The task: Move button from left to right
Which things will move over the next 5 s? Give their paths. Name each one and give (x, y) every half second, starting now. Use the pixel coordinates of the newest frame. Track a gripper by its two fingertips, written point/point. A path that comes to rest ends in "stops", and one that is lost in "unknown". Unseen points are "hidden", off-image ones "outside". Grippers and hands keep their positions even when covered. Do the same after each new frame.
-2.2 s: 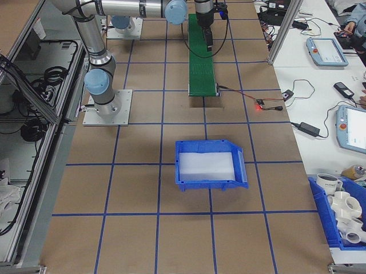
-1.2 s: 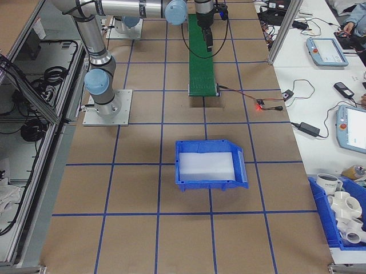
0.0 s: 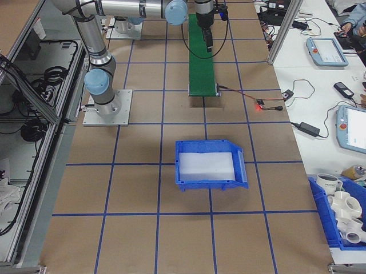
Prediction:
robot's left gripper: outside outside outside outside outside outside outside outside outside (207, 3)/(207, 3) (204, 9)/(204, 9)

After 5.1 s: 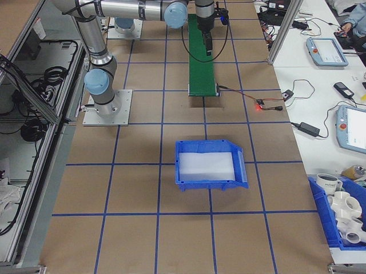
green push button: hidden hidden hidden hidden hidden (200, 30) (201, 37) (201, 43) (201, 48) (201, 54) (202, 60)
robot's left gripper: (204, 10)/(204, 10) (202, 9)/(203, 15) (202, 8)/(203, 15) (198, 5)/(200, 12) outside/(206, 1) outside outside outside outside stops
robot's right gripper: (206, 45)/(209, 55) (206, 45)/(209, 55) (206, 45)/(209, 55) (206, 45)/(209, 55) (207, 41)/(210, 53) (209, 36)/(212, 49) (212, 36)/(214, 49) (212, 38)/(214, 51) (210, 38)/(211, 51) (208, 42)/(208, 55) (203, 57)/(203, 63)

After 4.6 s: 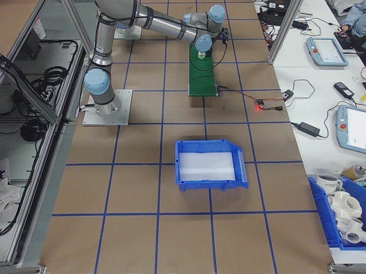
green push button: (201, 55) (202, 62) (205, 64) (210, 62) (220, 65) (219, 94) (213, 121) (207, 148) (206, 160) (207, 167) (208, 169)
robot's right gripper: (207, 44)/(207, 57) (202, 62)/(202, 64) (202, 66)/(202, 66) (208, 62)/(208, 62) (218, 65)/(218, 65) (216, 94)/(216, 94) (205, 126)/(205, 126) (202, 148)/(202, 148) (203, 157)/(203, 157) (204, 164)/(204, 164) (205, 164)/(205, 168)

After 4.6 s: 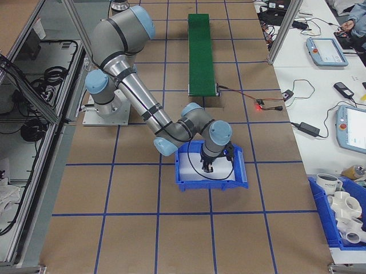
robot's right gripper: (205, 165)/(205, 165) (205, 164)/(206, 169) (205, 159)/(207, 172) (204, 157)/(208, 174) (207, 144)/(211, 162) (214, 84)/(216, 99) (214, 41)/(215, 53) (208, 28)/(210, 39) (208, 29)/(210, 40) stops

